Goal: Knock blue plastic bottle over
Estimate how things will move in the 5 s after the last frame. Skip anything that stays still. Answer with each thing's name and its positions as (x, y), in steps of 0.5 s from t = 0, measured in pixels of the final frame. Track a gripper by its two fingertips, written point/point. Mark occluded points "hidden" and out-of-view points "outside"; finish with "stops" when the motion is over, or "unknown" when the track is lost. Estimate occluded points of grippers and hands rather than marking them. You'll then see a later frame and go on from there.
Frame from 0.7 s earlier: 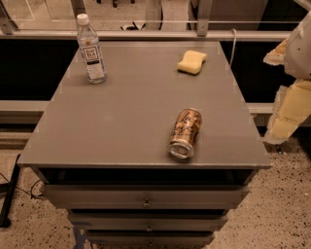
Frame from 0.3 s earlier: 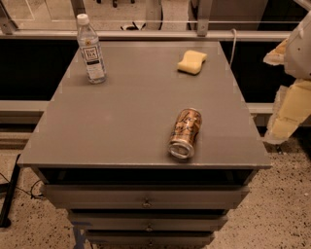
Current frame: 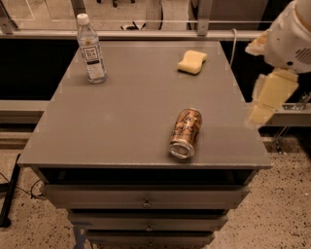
robot gripper: (250, 125)/(246, 50) (204, 102)/(210, 38) (177, 94)/(190, 37) (161, 91)/(178, 40) (145, 89)/(166, 44) (129, 89)/(150, 47) (113, 89)/(134, 50) (98, 87)/(119, 50) (88, 81)/(109, 49) (85, 74)/(99, 53) (87, 67)/(97, 52)

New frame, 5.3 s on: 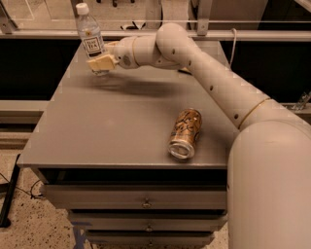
clear plastic bottle with white cap: (93, 42) (96, 39) (105, 47) (119, 62) (131, 72) (142, 75) (148, 74) (147, 77) (147, 80) (147, 83) (147, 83)
robot gripper: (88, 64)/(99, 48) (96, 62)/(105, 46) (112, 69)/(117, 53) (130, 80)/(133, 64) (147, 88)/(148, 71) (157, 89)/(158, 72) (163, 88)/(164, 71) (164, 94)/(165, 66) (164, 101)/(166, 60) (165, 100)/(165, 53) (173, 91)/(181, 45)

